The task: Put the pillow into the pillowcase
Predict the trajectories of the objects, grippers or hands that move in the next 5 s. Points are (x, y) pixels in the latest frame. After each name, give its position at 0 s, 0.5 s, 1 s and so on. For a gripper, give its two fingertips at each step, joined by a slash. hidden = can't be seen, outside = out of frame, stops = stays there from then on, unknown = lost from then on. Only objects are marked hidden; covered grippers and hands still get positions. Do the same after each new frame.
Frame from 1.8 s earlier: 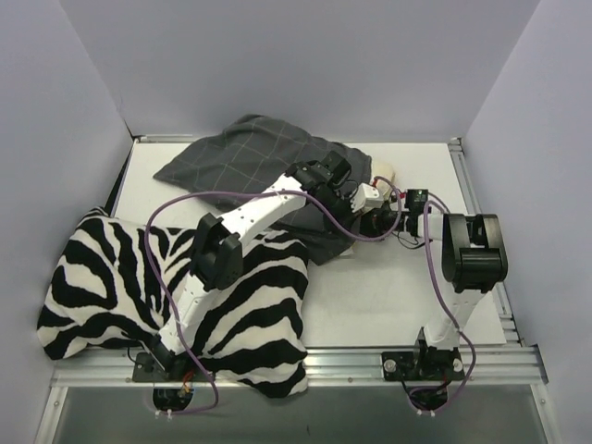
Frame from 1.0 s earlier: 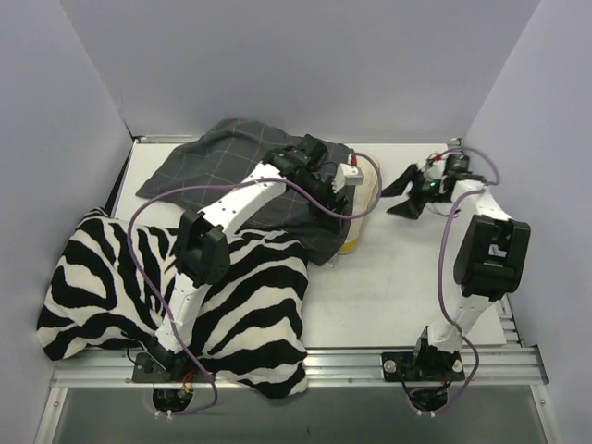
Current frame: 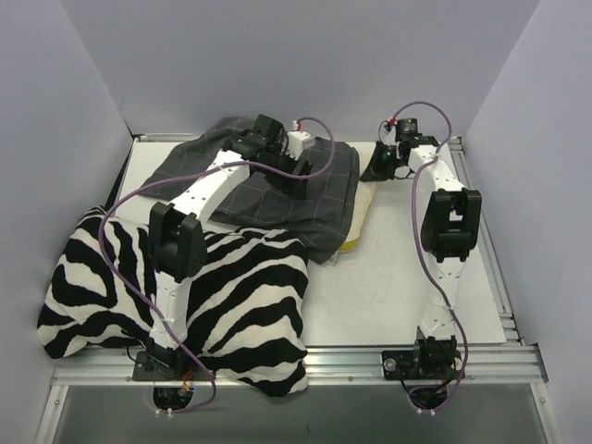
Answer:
white pillow with yellow edge: (278, 185) (278, 185) (278, 185) (344, 215) (372, 252) (375, 254) (377, 250) (391, 206) (394, 196) stops
dark grey checked pillowcase: (264, 184) (264, 185) (264, 185) (334, 207) (372, 223) (375, 223) (379, 214) (393, 182) (395, 177) (394, 178) (395, 184)
robot's left gripper: (286, 186)/(305, 198) (253, 177)/(277, 184) (236, 184)/(261, 192) (255, 188)/(272, 193) (322, 188)/(338, 197) (318, 221)/(320, 252) (330, 284)/(329, 294) (320, 201)/(327, 228) (373, 245)/(367, 274) (391, 236)/(385, 266) (401, 259)/(400, 262)
robot's right gripper: (362, 180)/(362, 180) (394, 168)/(414, 179) (337, 167)/(348, 171) (404, 215)/(404, 215) (390, 257)/(403, 261) (412, 265)/(426, 251) (406, 270)/(411, 268) (422, 210)/(436, 207) (432, 239)/(443, 233) (434, 233)/(434, 233) (425, 247)/(425, 247)

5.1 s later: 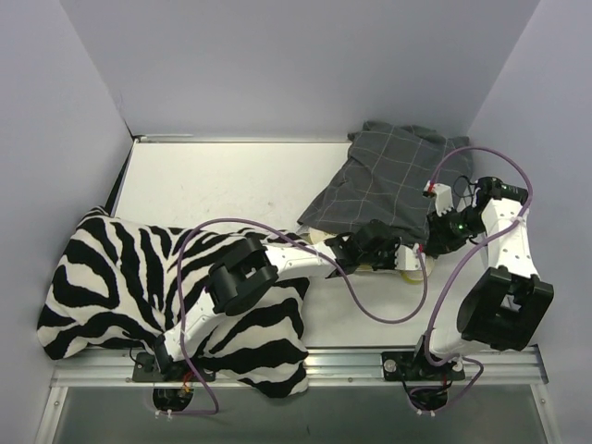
white pillow with yellow edge: (389, 200) (401, 191) (407, 179) (415, 199) (421, 234) (410, 254) (410, 254) (411, 254) (408, 264) (404, 277) (406, 265)
dark grey checked pillowcase: (395, 185) (408, 176) (421, 165) (439, 190) (443, 230) (426, 247) (427, 247) (427, 245) (425, 261) (422, 282) (416, 266)
robot's left gripper: (399, 253)/(399, 253) (402, 206)/(403, 206) (399, 183)/(399, 183) (403, 168)/(403, 168) (302, 203)/(325, 193) (307, 195)/(324, 193) (317, 241)/(338, 236) (316, 251)/(336, 243) (350, 220)/(350, 220) (334, 214)/(349, 203) (314, 213)/(333, 207)
robot's right gripper: (426, 253)/(426, 253) (427, 242)/(427, 242) (426, 183)/(426, 183) (397, 160)/(397, 160) (348, 179)/(348, 179) (354, 180)/(368, 177) (352, 229)/(368, 225) (362, 240)/(362, 240) (319, 224)/(319, 224) (342, 219)/(342, 219) (325, 200)/(336, 195)

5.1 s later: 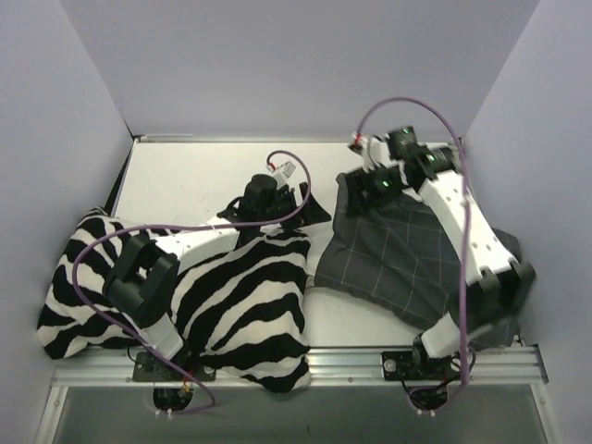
white pillow with yellow edge: (407, 262) (407, 262) (407, 201) (408, 200) (408, 200) (408, 200) (418, 211) (425, 222) stops
dark grey checked pillowcase: (414, 262) (413, 262) (415, 201) (416, 200) (417, 200) (418, 200) (425, 211) (430, 222) stops
robot's left gripper: (310, 221)/(330, 216) (304, 229)/(321, 225) (322, 228)/(335, 228) (305, 204)/(320, 202) (317, 218)/(328, 214) (325, 220)/(327, 219) (366, 219)/(366, 219) (319, 181)/(331, 184) (300, 193)/(314, 205) (305, 192)/(319, 204) (310, 185)/(320, 193)
robot's right gripper: (349, 216)/(363, 208) (433, 284)/(444, 281) (429, 184)/(441, 179) (366, 215)/(374, 214) (331, 242)/(343, 239) (340, 244)/(340, 244) (347, 248)/(347, 248) (413, 223)/(413, 223) (435, 211)/(435, 211) (439, 207)/(439, 207) (442, 205)/(442, 205)

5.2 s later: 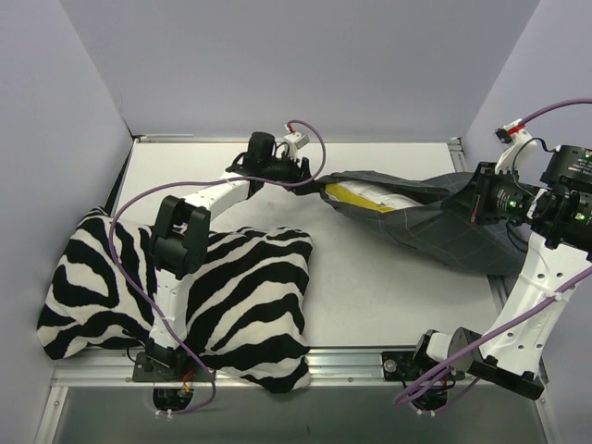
white pillow with yellow edge: (426, 221) (426, 222) (427, 221) (429, 220) (385, 145) (383, 162) (391, 203) (377, 204) (376, 204) (375, 204) (323, 133)
dark grey checked pillowcase: (431, 221) (431, 222) (431, 221) (433, 219) (396, 130) (387, 147) (384, 195) (365, 201) (360, 204) (361, 200) (322, 119)
robot's left gripper: (310, 182)/(320, 189) (318, 182)/(324, 188) (317, 172)/(323, 176) (323, 193)/(323, 193) (292, 36)/(292, 36) (275, 17)/(275, 17) (308, 113)/(308, 113) (302, 115)/(302, 115) (301, 128)/(301, 128) (284, 109)/(284, 109) outside
robot's right gripper: (443, 204)/(443, 204) (444, 204)/(444, 204) (446, 201)/(446, 201) (448, 197)/(448, 197) (538, 98)/(538, 98) (509, 68)/(509, 68) (403, 138)/(406, 138) (385, 245)/(401, 233) (334, 233)/(350, 218) (310, 223)/(310, 223) (382, 104)/(382, 104)

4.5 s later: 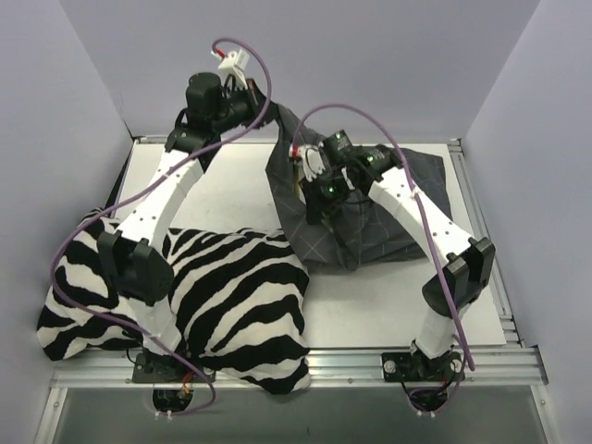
white pillow with yellow edge: (375, 203) (319, 129) (344, 213) (359, 220) (362, 218) (364, 218) (374, 206) (391, 175) (359, 184) stops
dark grey checked pillowcase: (361, 200) (319, 114) (361, 214) (372, 224) (371, 219) (369, 220) (377, 206) (393, 170) (360, 181) (357, 192) (358, 189)
robot's left gripper: (281, 106)/(281, 106) outside (304, 115)/(327, 128) (250, 152)/(270, 165) (251, 192)/(260, 213) (256, 212)/(260, 230) (264, 176)/(264, 176) (258, 103)/(258, 103) (243, 68)/(243, 68) (218, 158)/(239, 165) (227, 176)/(244, 186)
robot's right gripper: (309, 219)/(309, 219) (397, 105)/(398, 105) (484, 219)/(484, 219) (487, 189)/(494, 189) (429, 268)/(454, 246) (433, 283)/(459, 266) (488, 229)/(488, 229) (567, 146)/(567, 146) (521, 144)/(521, 144) (458, 211)/(486, 210) (425, 264)/(450, 267)

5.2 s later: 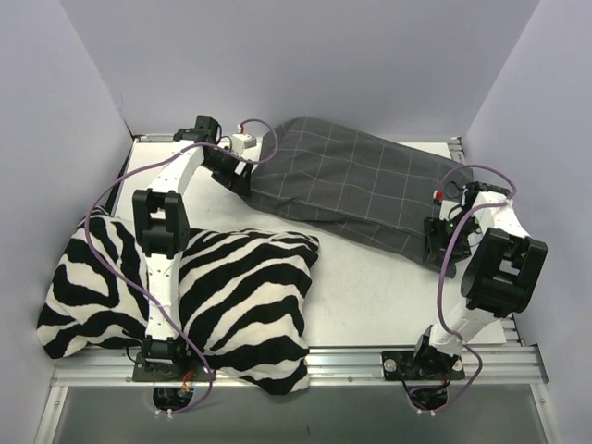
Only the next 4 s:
white pillow with yellow edge: (355, 187) (348, 191) (340, 194) (336, 198) (346, 205) (360, 193) (369, 182) stops
dark grey checked pillowcase: (358, 189) (352, 192) (343, 196) (340, 200) (349, 207) (363, 194) (372, 183) stops
robot's left gripper: (235, 186)/(250, 196) (228, 187)/(228, 187) (225, 195)/(236, 212) (246, 165)/(262, 180) (241, 179)/(258, 191) (244, 202)/(261, 212) (243, 195)/(259, 205) (279, 202)/(286, 210) (236, 223)/(239, 225)
robot's right gripper: (425, 264)/(441, 266) (481, 238)/(481, 238) (420, 224)/(440, 219) (390, 250)/(390, 250) (409, 258)/(409, 258) (414, 277)/(414, 277) (433, 256)/(445, 249) (444, 232)/(452, 231) (439, 251)/(456, 249)

